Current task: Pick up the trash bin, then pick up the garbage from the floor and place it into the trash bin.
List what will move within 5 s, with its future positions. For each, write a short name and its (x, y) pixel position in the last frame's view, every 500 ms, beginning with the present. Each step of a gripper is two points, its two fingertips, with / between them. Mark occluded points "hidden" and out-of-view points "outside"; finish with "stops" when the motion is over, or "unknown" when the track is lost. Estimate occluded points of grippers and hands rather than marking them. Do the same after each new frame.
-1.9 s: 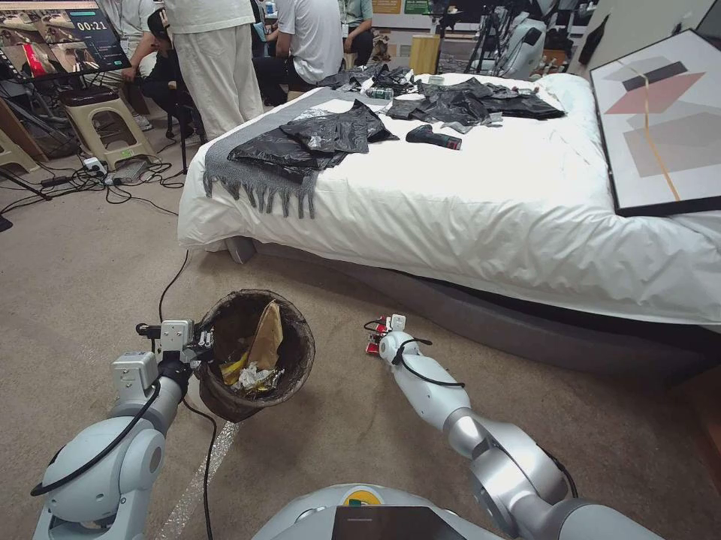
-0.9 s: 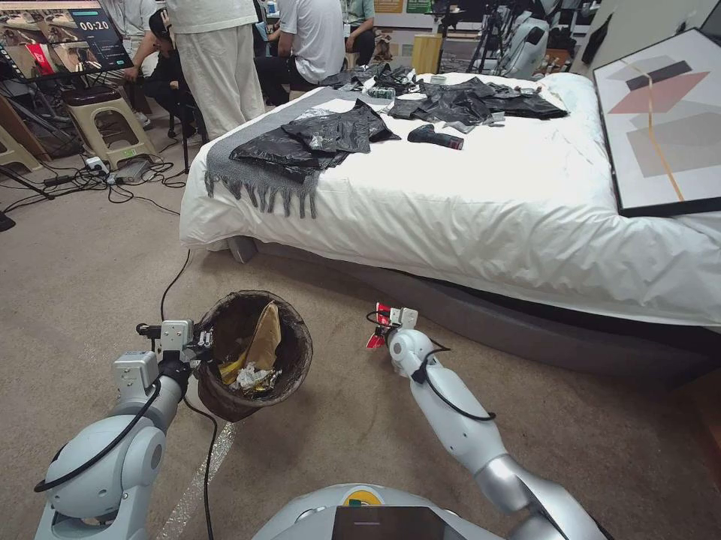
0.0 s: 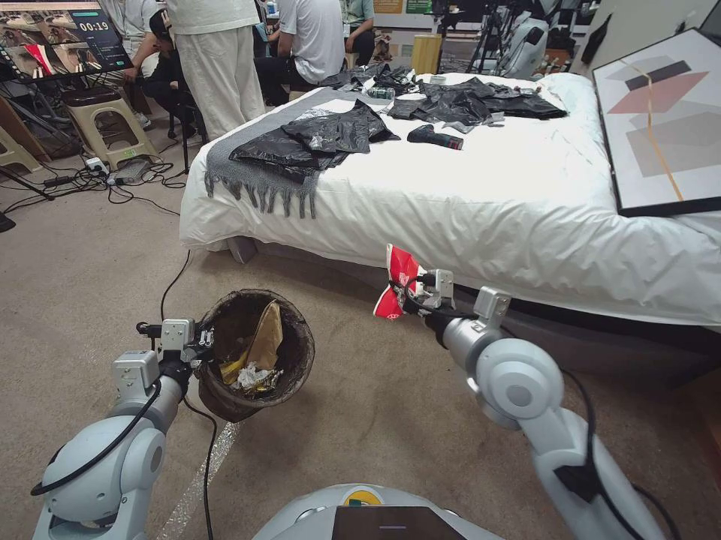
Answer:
red and white paper wrapper: (398, 283) (386, 281) (333, 272) (279, 296) (255, 312) (251, 325) (246, 338) (238, 352) (232, 363) stops
robot's left gripper: (210, 316)/(214, 316) (201, 316)/(205, 316) (202, 317)/(206, 316) (202, 313)/(206, 313) (199, 311)/(203, 310) (197, 308)/(201, 308) stops
robot's right gripper: (395, 285)/(392, 284) (379, 282)/(375, 282) (327, 274)/(323, 275) (270, 299)/(265, 301) (236, 322)/(232, 324) (233, 329)/(230, 330) (242, 339)/(239, 340) (248, 328)/(223, 337) (264, 311)/(221, 325) (392, 255)/(353, 263) (521, 280)/(474, 273)

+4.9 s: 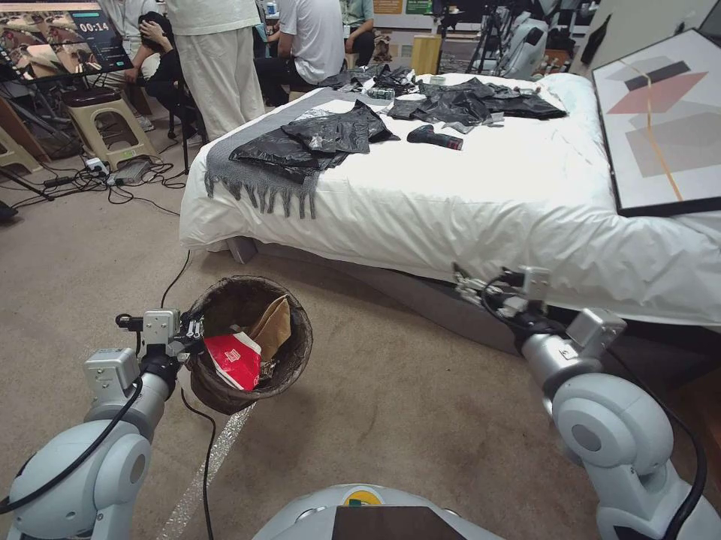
trash bin with dark liner: (248, 343) (248, 343) (247, 343) (242, 342) (240, 341) (237, 340) stops
red and white paper wrapper: (234, 359) (234, 360) (233, 360) (228, 359) (227, 358) (223, 357) stops
robot's left gripper: (199, 304)/(203, 304) (199, 306)/(203, 306) (197, 305)/(201, 305) (191, 305)/(195, 304) (189, 304)/(193, 304) (184, 303)/(189, 303) (178, 304)/(182, 303) stops
robot's right gripper: (504, 270)/(458, 265) (542, 294)/(491, 284) (526, 297)/(476, 288) (520, 299)/(471, 291) (514, 301)/(466, 293) (510, 302)/(462, 295) (505, 303)/(458, 296) stops

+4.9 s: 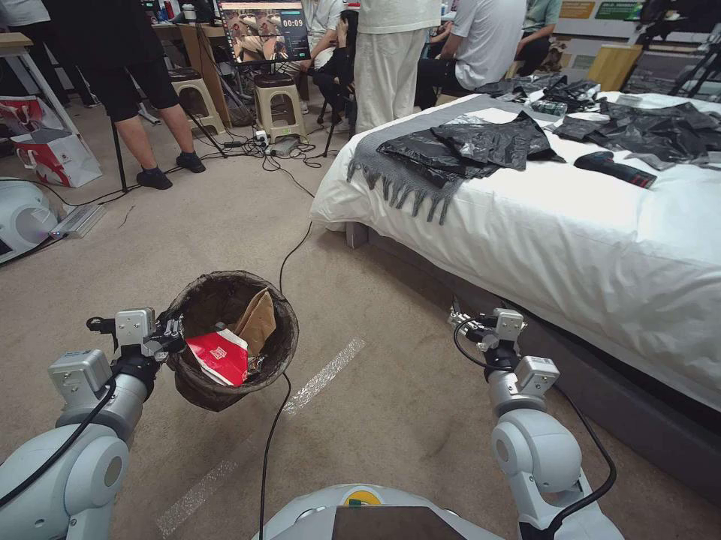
trash bin with dark liner: (232, 340) (232, 339) (233, 339) (234, 339) (233, 339) (232, 339) (231, 339) (233, 338) (249, 333) (296, 318) (291, 325)
red and white paper wrapper: (219, 357) (219, 355) (220, 355) (222, 354) (221, 355) (219, 355) (218, 355) (221, 355) (237, 351) (292, 339) (288, 342)
robot's left gripper: (177, 303)/(181, 302) (177, 302)/(181, 302) (176, 302)/(180, 302) (179, 301)/(183, 301) (178, 303)/(182, 302) (178, 303)/(182, 302) (175, 303)/(179, 302) (176, 302)/(180, 302) (201, 295)/(205, 295) (248, 281)/(251, 281) (246, 289)/(248, 287)
robot's right gripper: (501, 303)/(454, 297) (501, 303)/(455, 297) (500, 304)/(454, 298) (499, 305)/(453, 299) (498, 306)/(452, 299) (497, 306)/(452, 299) (498, 306)/(452, 300) (496, 306)/(450, 300) (493, 308)/(448, 302) (485, 307)/(440, 302) (476, 306)/(433, 303)

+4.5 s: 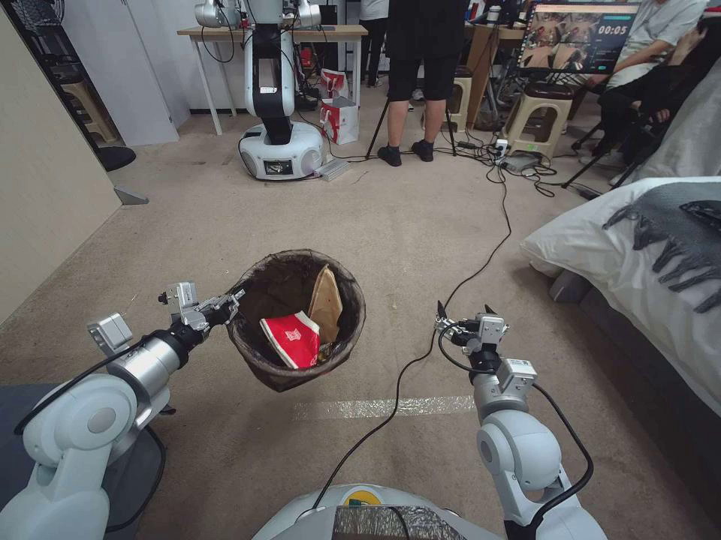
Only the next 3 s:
trash bin with dark liner: (296, 318) (291, 325) (287, 331) (282, 337) (280, 341) (278, 344) (276, 347)
red and white paper wrapper: (292, 339) (288, 342) (284, 345) (281, 349) (279, 353) (278, 358) (276, 362)
robot's left gripper: (248, 281)/(251, 281) (246, 289)/(248, 287) (241, 299)/(243, 298) (241, 306)/(244, 303) (226, 301)/(243, 289) (155, 289)/(210, 284) (126, 325)/(189, 320)
robot's right gripper: (485, 307)/(440, 302) (476, 306)/(433, 303) (472, 308)/(429, 304) (469, 309)/(426, 306) (469, 310)/(426, 307) (477, 310)/(433, 306) (514, 319)/(462, 311)

